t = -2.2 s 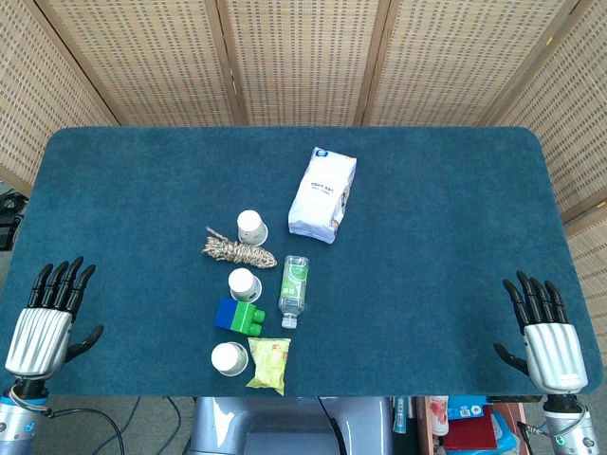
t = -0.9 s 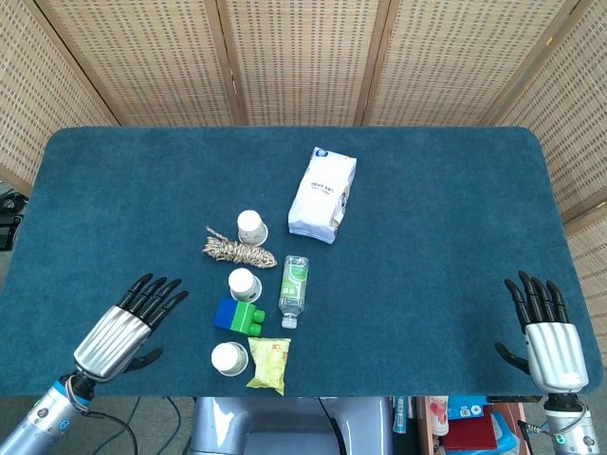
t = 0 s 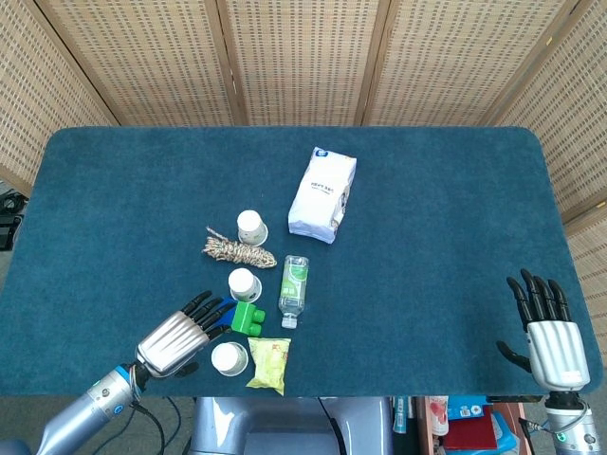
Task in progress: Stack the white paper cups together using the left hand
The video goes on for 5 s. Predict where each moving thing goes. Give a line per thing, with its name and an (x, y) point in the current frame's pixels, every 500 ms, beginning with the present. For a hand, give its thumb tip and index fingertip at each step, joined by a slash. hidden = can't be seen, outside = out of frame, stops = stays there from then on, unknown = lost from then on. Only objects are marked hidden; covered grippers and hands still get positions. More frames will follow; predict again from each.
white paper cup: (230, 358) (230, 358) (230, 358) (230, 357) (231, 343) (232, 300) (229, 276) (232, 274) (238, 279) (242, 281) (245, 282)
left robot hand: (197, 366)/(229, 328) (209, 371)/(242, 334) (213, 373)/(245, 336) (213, 369)/(242, 336) (212, 355)/(238, 321) (210, 314)/(231, 277) (209, 289)/(228, 251) (213, 286)/(231, 249) (221, 289)/(239, 254) (221, 285)/(241, 243) (218, 280)/(242, 227)

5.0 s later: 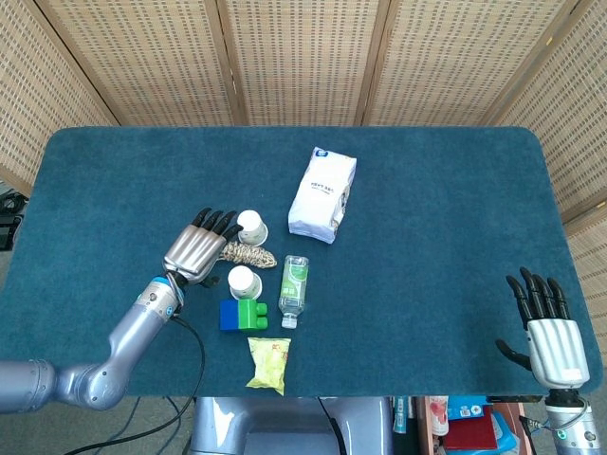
white paper cup: (252, 227) (252, 227) (252, 227) (252, 227) (252, 227) (252, 228) (251, 228) (259, 226) (259, 241) (246, 260) (233, 271)
left robot hand: (218, 280)/(242, 227) (209, 255)/(226, 203) (220, 238)/(238, 193) (237, 233)/(252, 192) (244, 235)/(255, 194) (244, 237)/(256, 198) (243, 238)/(255, 202) (249, 236)/(259, 201) (247, 251)/(261, 216) (231, 270)/(249, 235) (218, 280)/(237, 246)
right robot hand: (496, 340)/(507, 276) (494, 342)/(504, 277) (496, 342)/(506, 277) (501, 341)/(513, 275) (504, 339)/(517, 274) (505, 338)/(519, 273) (507, 337)/(522, 272) (506, 337)/(521, 273) (503, 339)/(515, 275) (499, 340)/(511, 276) (497, 340)/(509, 276)

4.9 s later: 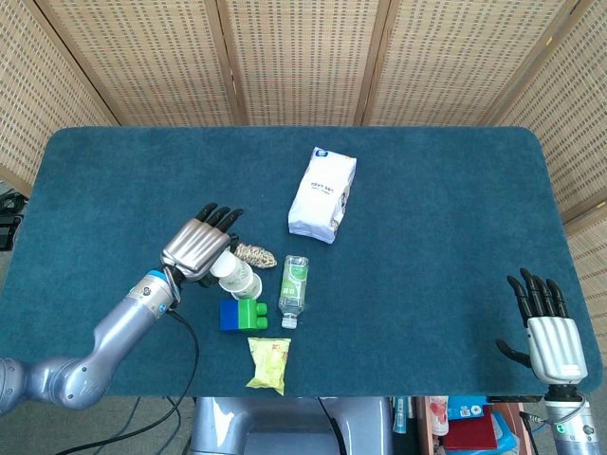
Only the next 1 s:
white paper cup: (231, 270) (238, 274) (244, 281)
left robot hand: (216, 280)/(235, 246) (224, 282)/(243, 250) (221, 282)/(249, 235)

